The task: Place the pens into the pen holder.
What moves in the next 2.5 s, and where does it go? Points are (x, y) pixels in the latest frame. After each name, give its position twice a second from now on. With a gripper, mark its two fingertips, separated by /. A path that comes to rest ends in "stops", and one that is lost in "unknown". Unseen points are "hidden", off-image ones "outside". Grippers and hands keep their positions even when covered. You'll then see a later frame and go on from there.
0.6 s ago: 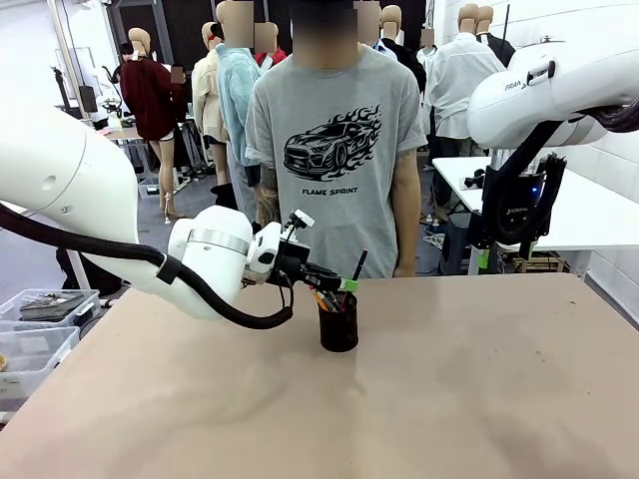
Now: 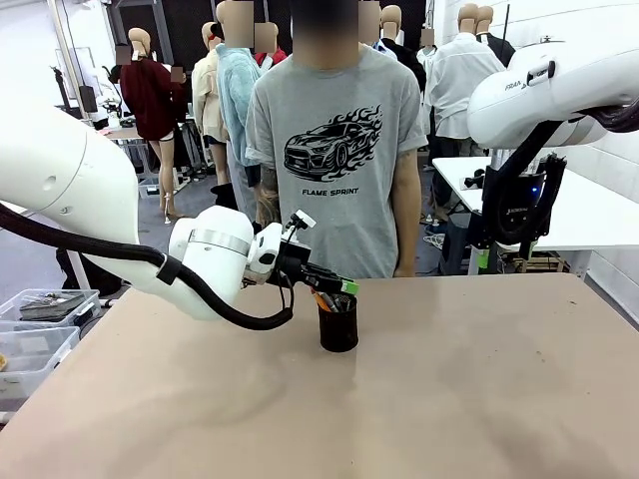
robot's left gripper: (359, 290)/(355, 285) (358, 283)/(354, 278) (319, 198)/(313, 193) (242, 231)/(225, 218) (155, 285)/(122, 268) (157, 288)/(124, 273)

